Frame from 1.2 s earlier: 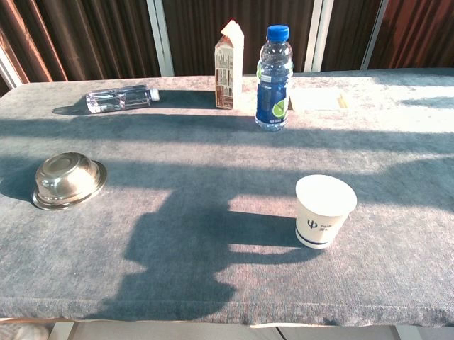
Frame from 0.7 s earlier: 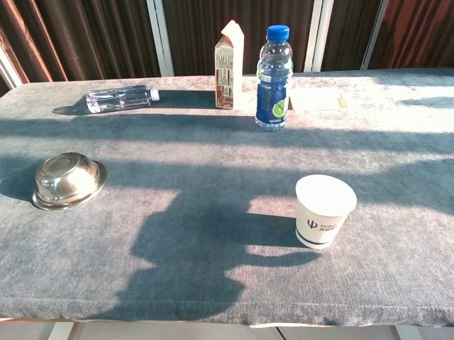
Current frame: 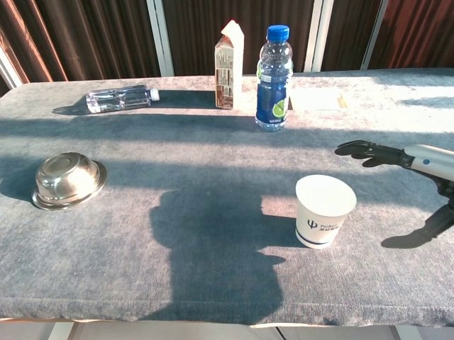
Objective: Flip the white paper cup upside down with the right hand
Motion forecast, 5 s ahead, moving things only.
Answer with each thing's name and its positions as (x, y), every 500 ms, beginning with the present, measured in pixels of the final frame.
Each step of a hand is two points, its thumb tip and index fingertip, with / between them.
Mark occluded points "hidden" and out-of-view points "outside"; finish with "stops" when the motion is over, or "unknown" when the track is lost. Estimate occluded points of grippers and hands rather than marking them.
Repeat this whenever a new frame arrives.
white paper cup: (324, 210) (324, 210) (324, 201) (342, 166) (353, 166) (349, 171) (344, 175) (345, 176) (341, 171) (340, 162) (337, 161)
right robot hand: (383, 244)/(336, 152) (340, 239)/(305, 163) (325, 223)/(303, 165) (347, 188)/(326, 144) (368, 183)/(333, 148) (371, 191)/(328, 144) (370, 197)/(325, 141) (368, 193)/(337, 155) (361, 182)/(335, 153) (358, 163)/(330, 145) (350, 157)/(321, 151)

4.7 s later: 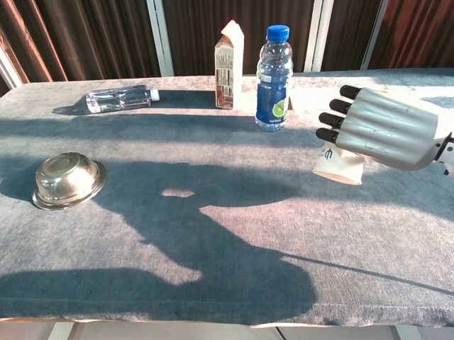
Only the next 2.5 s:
white paper cup: (341, 157) (335, 163) (331, 173) (325, 182) (321, 188) (321, 188)
right robot hand: (358, 154)/(328, 142) (345, 159)/(316, 157) (343, 169)/(314, 169) (360, 172)/(301, 136) (371, 174)/(293, 116) outside

